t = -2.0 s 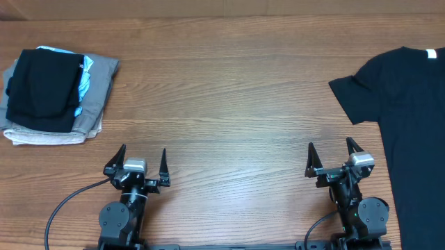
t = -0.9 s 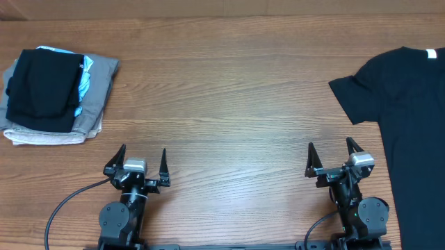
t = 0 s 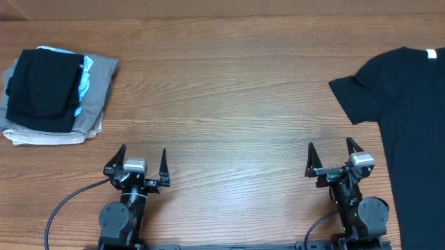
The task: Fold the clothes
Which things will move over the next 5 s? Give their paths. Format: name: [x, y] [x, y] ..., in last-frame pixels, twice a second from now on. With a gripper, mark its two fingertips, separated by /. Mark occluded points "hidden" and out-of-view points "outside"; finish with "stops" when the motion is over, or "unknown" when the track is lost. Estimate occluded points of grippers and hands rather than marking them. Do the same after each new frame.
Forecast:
black t-shirt: [419, 133] [419, 133] [419, 133] [419, 133] [419, 133] [419, 133] [419, 133] [419, 133] [410, 132] [367, 123] [311, 121]
robot's right gripper: [310, 145]/[346, 139] [310, 145]/[346, 139] [310, 145]/[347, 139] [331, 142]/[373, 139] [353, 91]/[402, 92] [372, 48]/[388, 52] [357, 74]/[357, 74] [346, 87]/[346, 87] [339, 89]/[339, 89] [262, 86]/[262, 86] [163, 137]/[166, 136]

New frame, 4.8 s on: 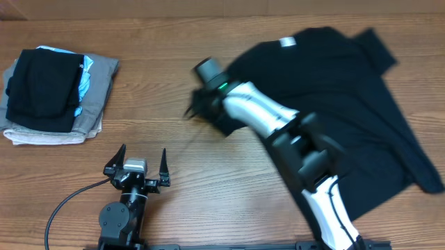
black t-shirt: [327, 119] [286, 123] [286, 123] [286, 123] [286, 123] [286, 123] [290, 123] [294, 122] stops
robot's left gripper: [125, 146]/[163, 149] [125, 146]/[163, 149] [125, 146]/[163, 149] [125, 146]/[163, 149] [125, 146]/[163, 149] [125, 146]/[163, 149] [125, 146]/[163, 149] [125, 146]/[163, 149] [125, 146]/[163, 149] [125, 146]/[163, 149] [128, 135]/[169, 146]
robot's right gripper: [191, 113]/[194, 113] [162, 135]/[169, 133] [219, 77]/[231, 78] [346, 77]/[359, 86] [393, 113]/[393, 113] [380, 137]/[380, 137] [392, 123]/[392, 123] [405, 111]/[405, 111] [413, 85]/[430, 100] [412, 69]/[438, 94] [412, 69]/[438, 94]

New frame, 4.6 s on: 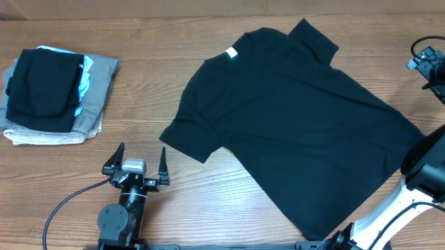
robot's left gripper: [124, 144]/[162, 147] [124, 126]/[167, 139] [152, 26]/[196, 46] [214, 44]/[223, 49] [216, 68]/[216, 68] [200, 84]/[200, 84] [187, 104]/[187, 104] [187, 89]/[187, 89] [188, 102]/[188, 102] [182, 142]/[182, 142] [198, 138]/[198, 138]

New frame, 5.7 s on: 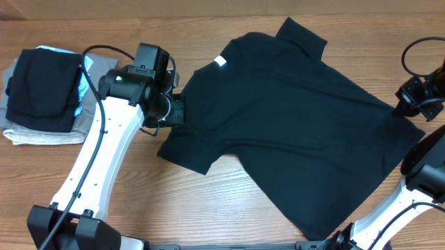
black t-shirt: [291, 123] [291, 123] [291, 123] [291, 123] [298, 123] [300, 123] [300, 123] [300, 123] [300, 123] [298, 123] [289, 127]
robot's left gripper: [175, 120]/[178, 119] [171, 117]/[176, 116] [170, 117]/[177, 116] [171, 112]/[177, 112] [171, 112]/[175, 112] [179, 108]/[181, 108] [208, 82]/[208, 82] [228, 58]/[228, 58] [227, 67]/[227, 67] [210, 82]/[210, 82] [185, 105]/[185, 105]
robot's right gripper: [393, 114]/[393, 114] [382, 152]/[382, 152] [366, 173]/[366, 173] [360, 178]/[360, 178] [383, 166]/[383, 166] [409, 132]/[411, 135] [420, 98]/[444, 126] stops

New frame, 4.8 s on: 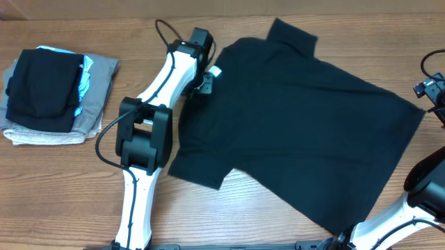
black t-shirt: [295, 124] [280, 130] [276, 133] [276, 133] [276, 134] [276, 136] [276, 136] [276, 136] [276, 135] [275, 133] [274, 131]
robot's left gripper: [194, 96]/[194, 96] [176, 122]/[176, 122] [187, 99]/[187, 99] [221, 65]/[221, 65] [223, 85]/[223, 85] [223, 109]/[224, 108] [238, 29]/[238, 29] [239, 49]/[239, 49] [233, 67]/[233, 67] [237, 52]/[237, 52] [234, 40]/[246, 43]

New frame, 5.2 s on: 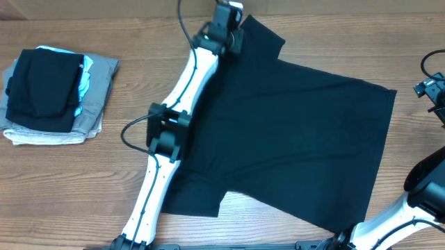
black t-shirt: [274, 131] [274, 131] [274, 131] [274, 131] [274, 131] [274, 131] [274, 131] [263, 128] [259, 128] stops
robot's left gripper: [227, 32]/[236, 34] [221, 58]/[221, 58] [220, 55]/[221, 55] [194, 44]/[215, 47] [161, 26]/[195, 27] [183, 60]/[183, 60] [194, 92]/[194, 92] [177, 90]/[177, 90] [175, 57]/[179, 57] [187, 31]/[190, 31] [162, 62]/[167, 62]
robot's right gripper: [420, 98]/[444, 126] [420, 98]/[444, 126] [420, 98]/outside [420, 98]/[444, 126] [420, 98]/[444, 126] [420, 98]/outside [420, 98]/outside [420, 98]/outside [420, 98]/[444, 126] [420, 98]/outside [426, 74]/outside

